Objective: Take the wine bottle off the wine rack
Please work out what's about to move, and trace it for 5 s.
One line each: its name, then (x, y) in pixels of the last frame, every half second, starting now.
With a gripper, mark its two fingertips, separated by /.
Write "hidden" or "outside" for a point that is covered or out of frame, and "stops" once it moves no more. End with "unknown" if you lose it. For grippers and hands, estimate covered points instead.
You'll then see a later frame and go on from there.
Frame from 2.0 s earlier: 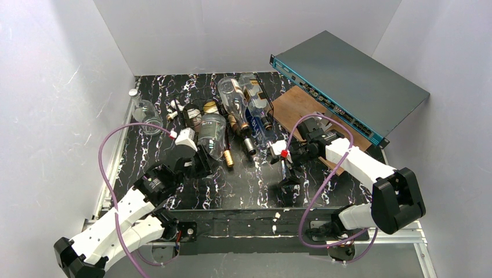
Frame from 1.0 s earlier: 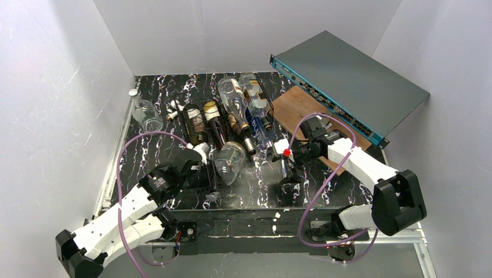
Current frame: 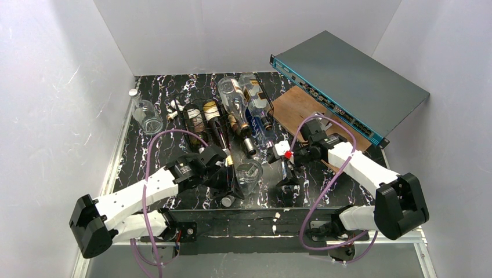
round clear glass bottle: (246, 177) (259, 178) stops
left gripper: (229, 196)/(241, 196) (240, 191)/(251, 193) (244, 189)/(256, 191) (246, 185)/(262, 186) (248, 182)/(267, 179) (250, 179)/(269, 176) (247, 180)/(261, 172) (240, 181)/(257, 171) (244, 180)/(259, 168) (247, 180)/(262, 167) (248, 178)/(264, 166)

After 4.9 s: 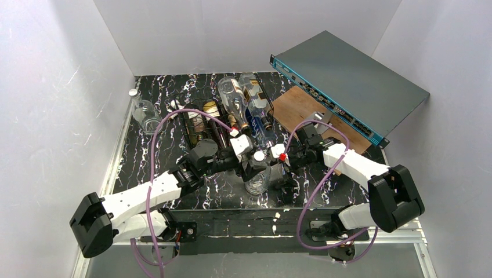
round clear glass bottle: (258, 176) (258, 176) (258, 176) (254, 177) (244, 181) (223, 181) (201, 169) (179, 155) (171, 144) (169, 134) (169, 131)
left gripper: (248, 178)/(264, 166) (249, 176)/(264, 164) (251, 172)/(264, 163) (248, 173)/(260, 164) (238, 176)/(250, 167) (217, 179)/(229, 168) (195, 164)/(207, 156) (173, 145)/(183, 142) (164, 132)/(175, 130) (161, 122)/(171, 120) (159, 119)/(171, 116)

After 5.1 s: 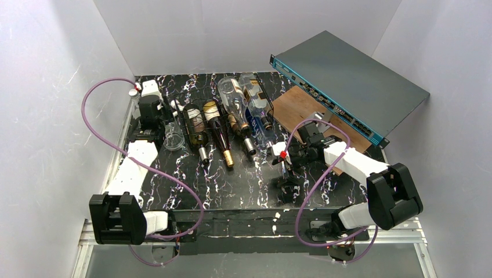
left gripper: (159, 119)/(171, 116) (158, 122)/(177, 114) (165, 138)/(183, 129) (181, 162)/(200, 151) (189, 173)/(209, 160) stops
right gripper: (275, 183)/(298, 183) (277, 182)/(299, 181) (279, 175)/(301, 175) (282, 157)/(301, 159) (271, 138)/(288, 143) (259, 124)/(273, 130) (256, 117)/(271, 123) (257, 117)/(272, 122) (258, 119)/(272, 122) (259, 121)/(271, 122) (261, 121)/(271, 121)

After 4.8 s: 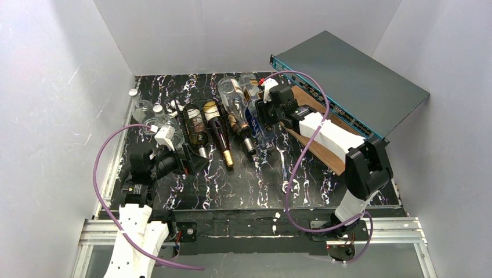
right gripper: (261, 121)/(271, 121) (262, 121)/(271, 120) (265, 120)/(273, 118) (266, 119)/(275, 116) (267, 118)/(276, 115) (266, 120)/(276, 118) (261, 120)/(273, 119) (255, 116)/(269, 116) (251, 109)/(266, 107) (249, 102)/(264, 99) (249, 101)/(264, 96)

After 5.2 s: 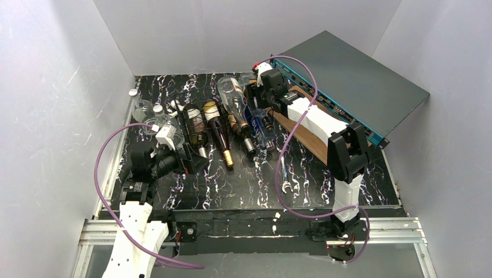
square clear bottle with black and gold label: (256, 98) (257, 98) (260, 97) (262, 98) (264, 102) (266, 106) (268, 109) (270, 111) (273, 114) (275, 115) (276, 117)
left gripper: (190, 174)/(209, 160) (190, 174)/(209, 160) (190, 174)/(209, 160) (191, 174)/(210, 160) (211, 159)/(227, 144) (234, 143)/(247, 126) (249, 133)/(259, 114) (254, 130)/(264, 111) (259, 126)/(268, 107) (260, 125)/(269, 105) (261, 124)/(270, 103)
right gripper: (249, 101)/(264, 96) (250, 99)/(264, 95) (255, 99)/(268, 93) (257, 100)/(270, 94) (261, 107)/(273, 99) (265, 113)/(275, 103) (269, 117)/(278, 107) (271, 119)/(280, 108) (274, 120)/(282, 110) (276, 123)/(284, 112) (278, 125)/(286, 113)

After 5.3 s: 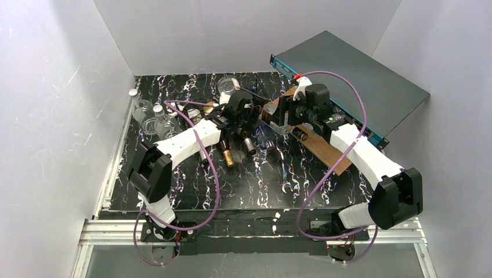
square clear bottle with black and gold label: (278, 118) (278, 119) (279, 119) (279, 120) (280, 120) (281, 121) (283, 123) (287, 126) (294, 134) (296, 146) (297, 154)
left gripper: (261, 123)/(271, 101) (262, 123)/(272, 102) (264, 124)/(274, 104) (268, 125)/(277, 107) (270, 127)/(280, 110) (271, 127)/(281, 110) (272, 128)/(282, 111) (276, 131)/(285, 112) (280, 136)/(290, 118) (278, 150)/(288, 132) (277, 159)/(286, 141)
right gripper: (280, 126)/(287, 114) (280, 126)/(287, 114) (281, 126)/(288, 115) (282, 127)/(289, 115) (283, 127)/(290, 116) (284, 128)/(291, 117) (285, 130)/(292, 118) (290, 133)/(297, 122) (296, 141)/(303, 129) (296, 153)/(303, 141) (296, 161)/(303, 150)

